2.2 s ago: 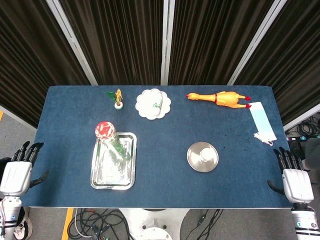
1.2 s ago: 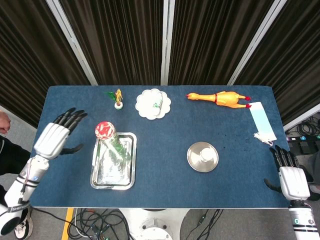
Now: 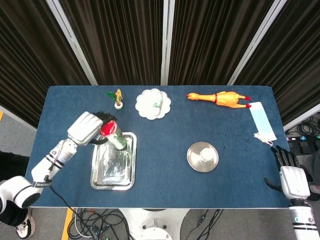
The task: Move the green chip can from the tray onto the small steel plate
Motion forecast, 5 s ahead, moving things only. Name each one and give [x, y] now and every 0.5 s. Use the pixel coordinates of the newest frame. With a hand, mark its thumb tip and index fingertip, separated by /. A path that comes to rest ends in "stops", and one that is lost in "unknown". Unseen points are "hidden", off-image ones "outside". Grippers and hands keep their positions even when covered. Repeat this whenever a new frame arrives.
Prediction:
green chip can with red lid: [114, 134] [135, 128] [150, 129] [154, 130] stops
small round white container: [206, 155] [206, 155] [206, 155] [206, 155] [206, 155] [206, 155] [206, 155] [207, 155] [205, 155] [182, 161] [160, 168]
left robot hand: [107, 140]/[117, 120] [130, 133]/[141, 112] [146, 132]/[158, 113] [149, 134]/[162, 115] [129, 133]/[142, 106] [82, 149]/[84, 121] [60, 167]/[56, 137] [55, 170]/[50, 141] [54, 170]/[47, 141] [47, 171]/[39, 143] [42, 172]/[32, 144]
right robot hand: [265, 178]/[270, 147] [265, 178]/[270, 147] [266, 179]/[272, 149] [265, 178]/[271, 148] [252, 174]/[254, 143] [228, 166]/[220, 137] [213, 165]/[203, 141] [207, 163]/[200, 145] [205, 162]/[199, 146] [183, 168]/[174, 154] [162, 175]/[151, 161]

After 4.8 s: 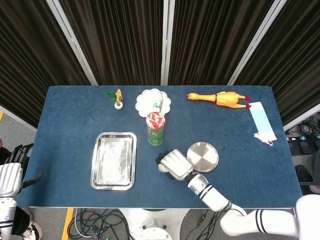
green chip can with red lid: [155, 128] [155, 128] [155, 128] [155, 128] [155, 128] [160, 128] [180, 125] [204, 139] [206, 146] stops
small round white container: [165, 166] [153, 170] stops
left robot hand: [42, 172]/[33, 144] [41, 173]/[31, 145] [41, 172]/[30, 144] [45, 173]/[36, 145] [45, 175]/[37, 146] [47, 175]/[40, 147] [53, 175]/[46, 146] [58, 175]/[54, 147] [59, 176]/[55, 148] [62, 176]/[59, 148] [89, 174]/[91, 146]
right robot hand: [166, 173]/[156, 160] [156, 177]/[142, 163] [154, 169]/[130, 146] [165, 143]/[145, 115] [159, 138]/[142, 112] [161, 134]/[151, 115] [182, 130]/[174, 109] [206, 143]/[199, 123] [207, 152]/[199, 133] [210, 156]/[199, 124] [233, 146]/[233, 107]

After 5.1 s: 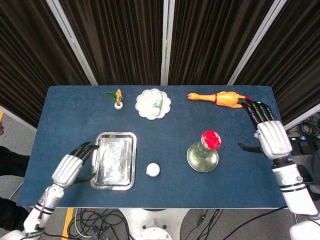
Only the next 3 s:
small round white container: [153, 170] [153, 170] [153, 170] [153, 170] [153, 170] [150, 166] [127, 158]
left robot hand: [95, 174]/[99, 146] [127, 181]/[139, 156] [143, 182]/[158, 160] [148, 180]/[163, 164] [150, 178]/[162, 165] [146, 173]/[158, 161] [125, 165]/[133, 152]
right robot hand: [238, 143]/[241, 104] [251, 151]/[258, 114] [256, 156]/[266, 119] [262, 156]/[272, 120] [264, 157]/[276, 121] [264, 157]/[275, 121] [260, 157]/[271, 121]

